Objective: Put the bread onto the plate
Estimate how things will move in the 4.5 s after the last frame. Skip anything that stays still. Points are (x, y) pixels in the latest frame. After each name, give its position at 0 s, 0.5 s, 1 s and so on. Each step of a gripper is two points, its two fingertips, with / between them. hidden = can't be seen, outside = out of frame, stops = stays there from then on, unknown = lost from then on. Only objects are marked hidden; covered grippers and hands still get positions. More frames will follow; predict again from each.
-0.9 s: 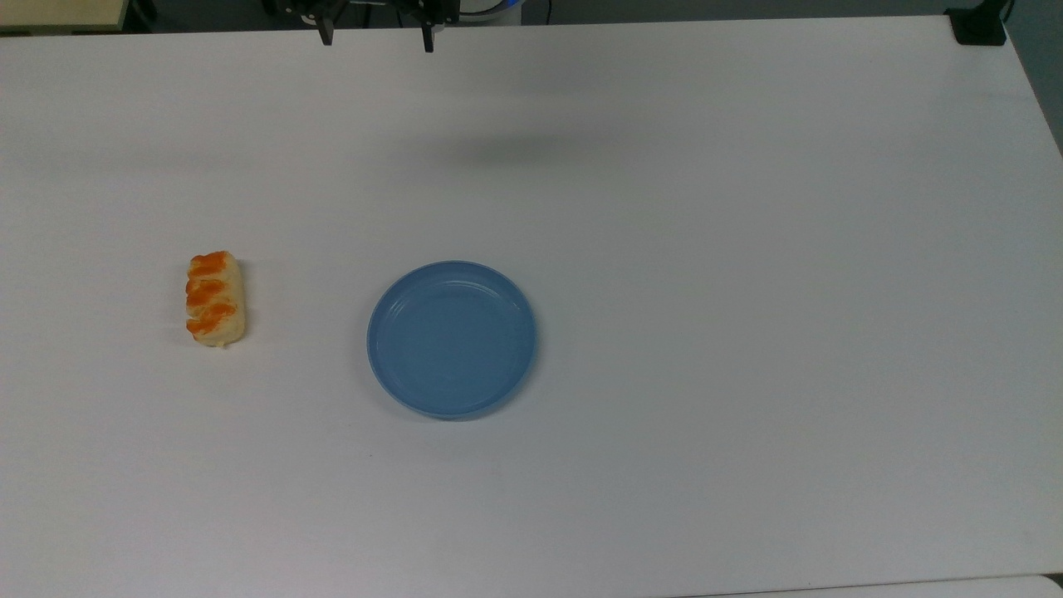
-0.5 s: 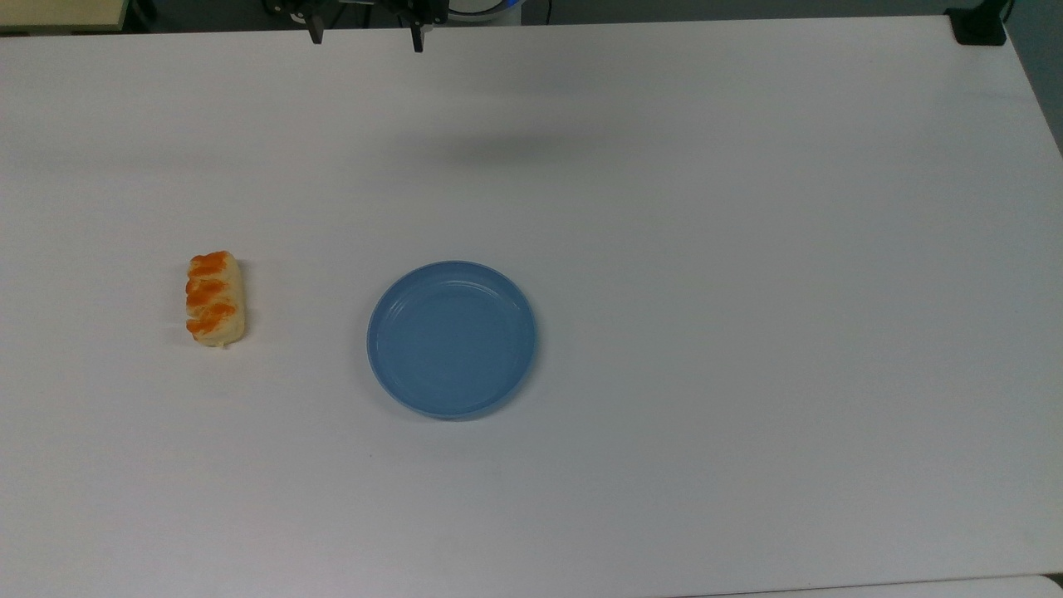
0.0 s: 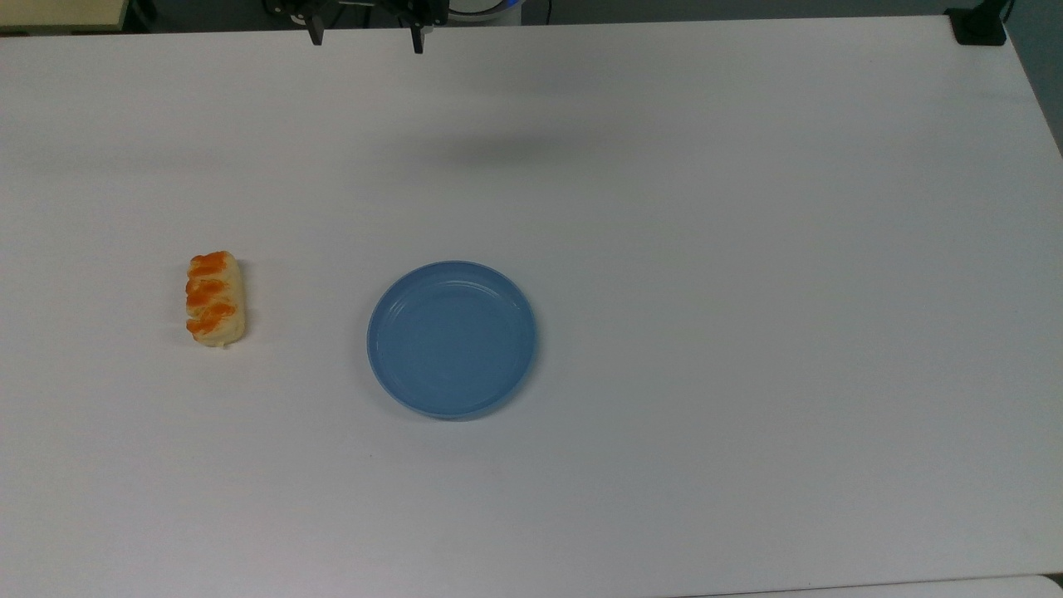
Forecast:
golden bread roll: (216, 299) (216, 299) (216, 299) (216, 299) (214, 301) (263, 304) (387, 294) (473, 337) (485, 340) (460, 327)
gripper: (321, 37)/(413, 45) (226, 90)/(317, 108) (142, 208)/(222, 227) (156, 258)/(230, 273) (185, 285)/(229, 293) (240, 293)/(264, 296) (363, 292)/(386, 295) (428, 313)/(455, 318) (389, 284)/(468, 299) (315, 103)/(404, 116)

